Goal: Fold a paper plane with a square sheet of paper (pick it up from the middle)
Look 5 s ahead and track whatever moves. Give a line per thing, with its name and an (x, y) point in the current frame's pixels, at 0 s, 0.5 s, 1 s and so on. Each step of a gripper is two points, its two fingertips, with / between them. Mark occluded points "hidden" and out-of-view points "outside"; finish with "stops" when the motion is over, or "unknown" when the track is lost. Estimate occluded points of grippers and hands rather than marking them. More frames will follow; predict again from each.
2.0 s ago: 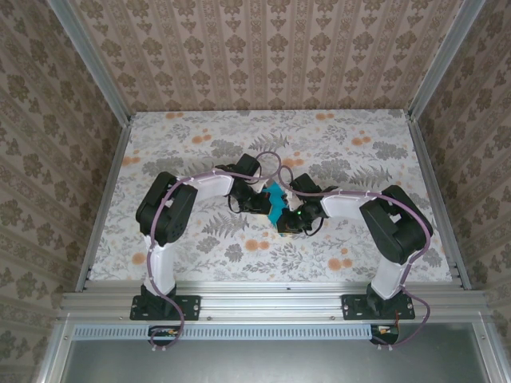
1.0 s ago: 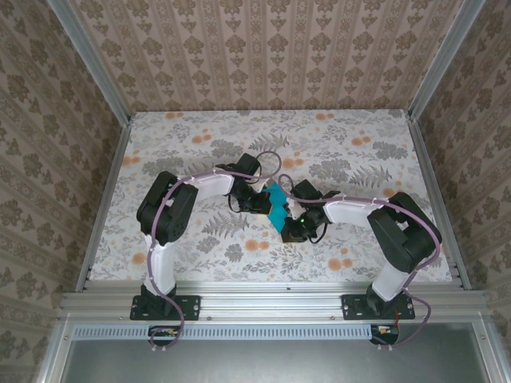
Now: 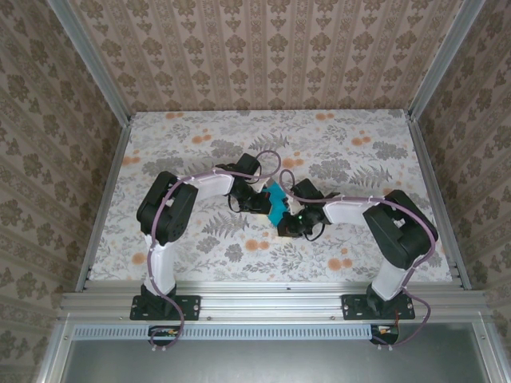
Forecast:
robot's left gripper: (268, 215)/(268, 215) (268, 214)/(268, 214) (267, 214)/(268, 214) (265, 214)/(268, 214) (264, 202)/(270, 203) (273, 215)/(275, 215) (272, 219)/(274, 219) stops
robot's right gripper: (278, 236)/(280, 236) (283, 230)/(285, 230) (278, 213)/(279, 213) (280, 213)/(281, 214) (279, 214)/(280, 214) (278, 215)/(279, 216) (278, 213)/(279, 213) (278, 201)/(279, 201) (282, 201)/(283, 201) (288, 195)/(292, 197) (286, 202)/(292, 204)

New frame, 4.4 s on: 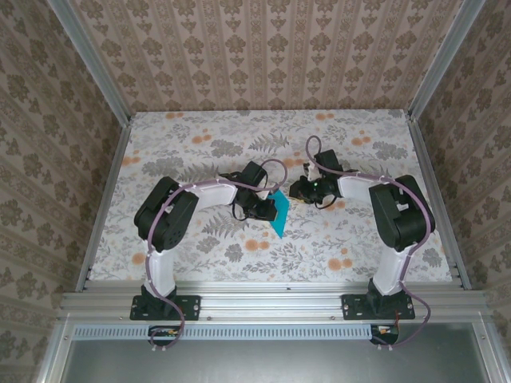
robot's right gripper: (288, 196)/(292, 197) (287, 201)/(292, 204) (284, 203)/(289, 205) (285, 203)/(289, 205) (285, 202)/(290, 204) (282, 201)/(287, 204) (281, 208)/(284, 210) stops

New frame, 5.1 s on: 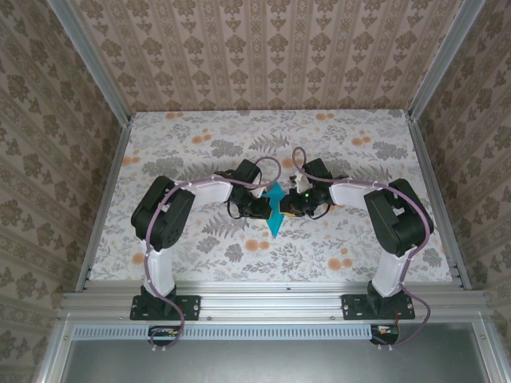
robot's right gripper: (278, 212)/(281, 213) (277, 212)/(278, 212) (276, 213)/(277, 214) (274, 214)/(275, 215) (271, 213)/(272, 213) stops

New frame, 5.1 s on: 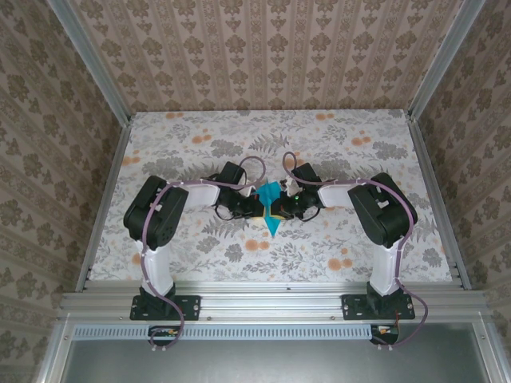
robot's left gripper: (264, 216)/(264, 216) (264, 216)/(264, 216) (264, 216)/(264, 216) (264, 216)/(264, 216) (264, 216)/(264, 216) (264, 216)/(264, 216) (263, 215)/(263, 215) (257, 206)/(261, 205) stops

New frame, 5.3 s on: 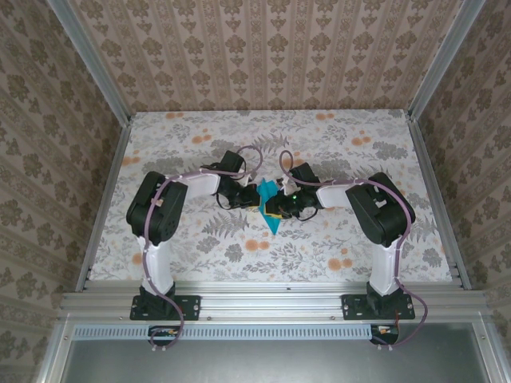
robot's right gripper: (264, 213)/(268, 215) (264, 213)/(269, 215) (266, 218)/(269, 219) (264, 221)/(267, 222) (262, 226)/(266, 227) (262, 229)/(265, 229) (260, 232)/(263, 232) (259, 235)/(263, 235) (258, 241)/(262, 241) (267, 223)/(271, 223) (268, 210)/(272, 211)

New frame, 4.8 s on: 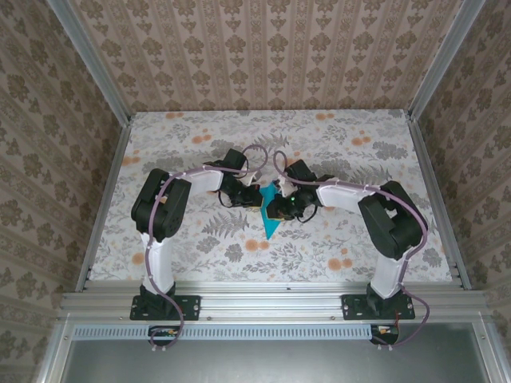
robot's left gripper: (260, 207)/(260, 207) (260, 207)/(260, 207) (260, 207)/(261, 207) (256, 202)/(261, 201) (262, 218)/(265, 218) (269, 227)/(271, 227) (269, 228)/(269, 228) (266, 230)/(266, 230) stops
robot's right gripper: (267, 217)/(271, 218) (267, 206)/(270, 207) (267, 207)/(271, 208) (267, 207)/(270, 208) (266, 208)/(268, 209) (267, 210)/(269, 211) (267, 208)/(270, 210) (266, 196)/(269, 197) (267, 197)/(270, 198) (272, 190)/(275, 191) (276, 183)/(279, 184)

